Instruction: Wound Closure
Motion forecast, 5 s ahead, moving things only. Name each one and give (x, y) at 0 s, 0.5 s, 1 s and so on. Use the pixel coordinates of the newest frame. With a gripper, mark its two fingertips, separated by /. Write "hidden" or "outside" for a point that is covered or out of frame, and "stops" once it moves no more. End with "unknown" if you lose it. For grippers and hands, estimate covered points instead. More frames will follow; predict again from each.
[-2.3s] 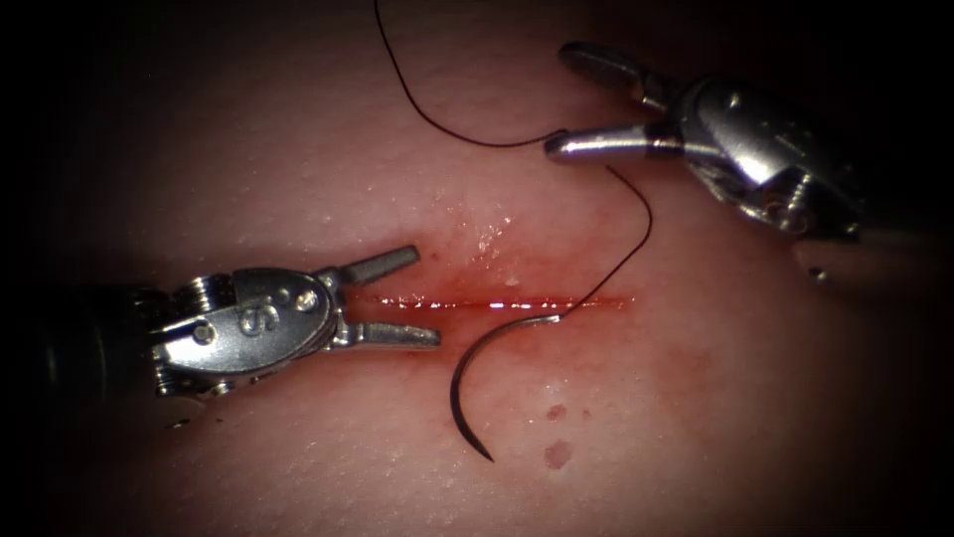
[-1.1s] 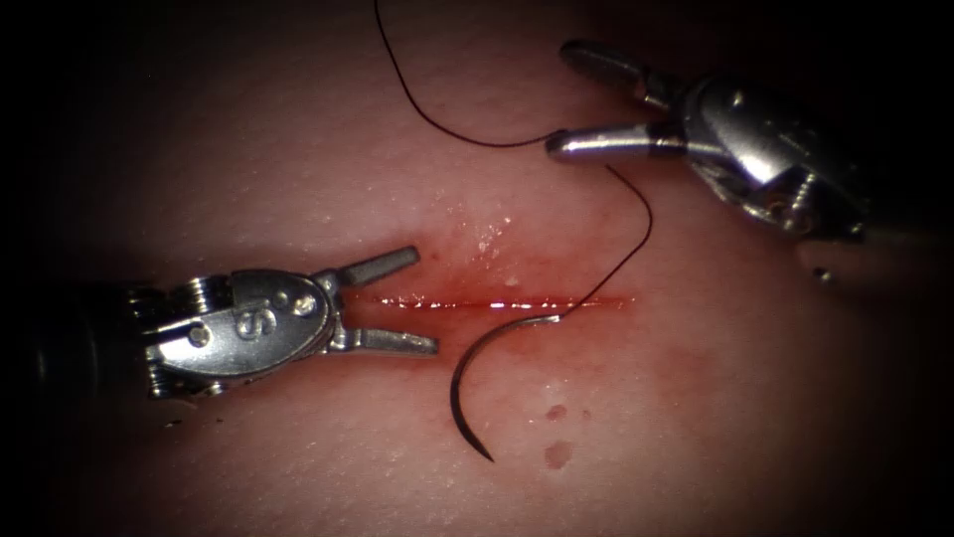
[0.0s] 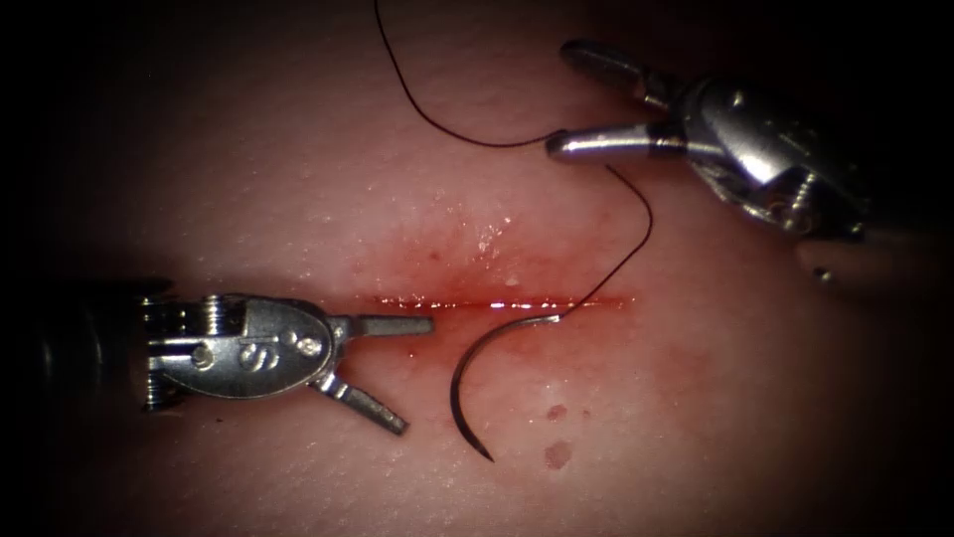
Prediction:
curved suture needle: (480, 371) (481, 374) (481, 376) (481, 379) (483, 382) (467, 349) (436, 317) (410, 286) (408, 266) (417, 253) (429, 253)
black suture thread: (522, 145) (522, 145) (522, 145) (522, 145) (525, 145) (468, 104) (419, 78) (380, 56) (379, 53) (373, 49) (384, 47)
left gripper: (432, 325)/(404, 430) (463, 349)/(422, 444) (493, 372)/(439, 458) (519, 397)/(458, 474) (501, 434)/(467, 473) (496, 437)/(475, 452) (474, 396)/(456, 419) (453, 362)/(438, 391) (441, 350)/(425, 382) (448, 342)/(435, 375) (457, 346)/(445, 381)
right gripper: (547, 146)/(562, 51) (548, 146)/(563, 50) (549, 145)/(563, 50) (550, 145)/(565, 49) (553, 145)/(566, 48) (558, 145)/(572, 45) (548, 193)/(558, 96) (540, 231)/(545, 141) (531, 223)/(534, 153) (510, 205)/(514, 149) (481, 215)/(487, 164)

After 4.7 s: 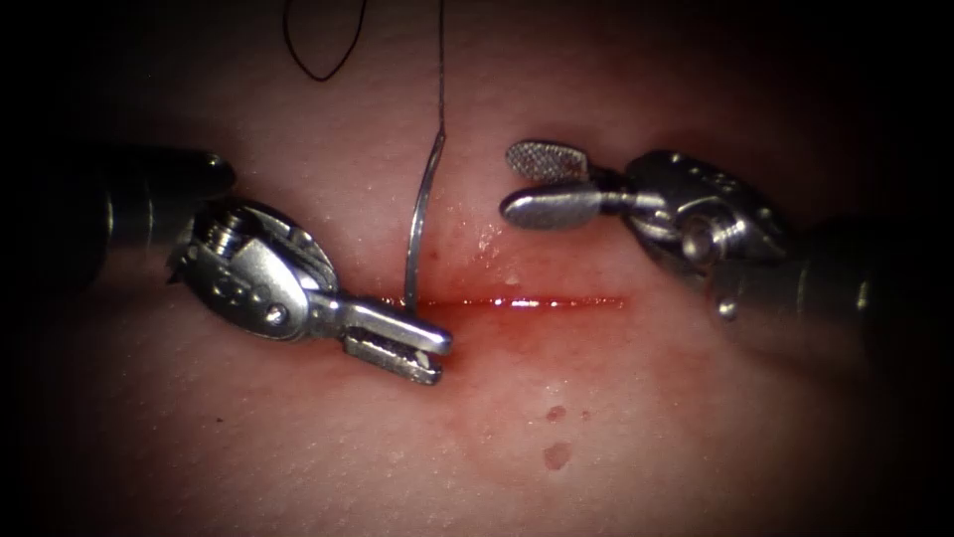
curved suture needle: (419, 252) (435, 254) (444, 258) (453, 269) (457, 272) (454, 269) (464, 263) (481, 256) (497, 254) (509, 257) (512, 260)
black suture thread: (374, 48) (391, 46) (400, 48) (414, 50) (417, 50) (401, 49) (390, 48) (398, 45) (416, 45) (427, 46) (429, 46)
left gripper: (449, 342)/(438, 376) (462, 349)/(450, 385) (470, 357)/(456, 391) (478, 369)/(465, 403) (483, 370)/(471, 404) (482, 369)/(470, 402) (493, 331)/(452, 447) (475, 316)/(427, 452) (438, 275)/(408, 417) (408, 251)/(397, 391) (400, 248)/(395, 384)
right gripper: (501, 207)/(505, 155) (468, 221)/(475, 170) (449, 231)/(455, 182) (430, 234)/(437, 184) (421, 238)/(429, 195) (415, 234)/(419, 214) (429, 220)/(432, 209) (447, 212)/(448, 203) (466, 206)/(468, 197) (479, 207)/(480, 197) (481, 208)/(482, 198)

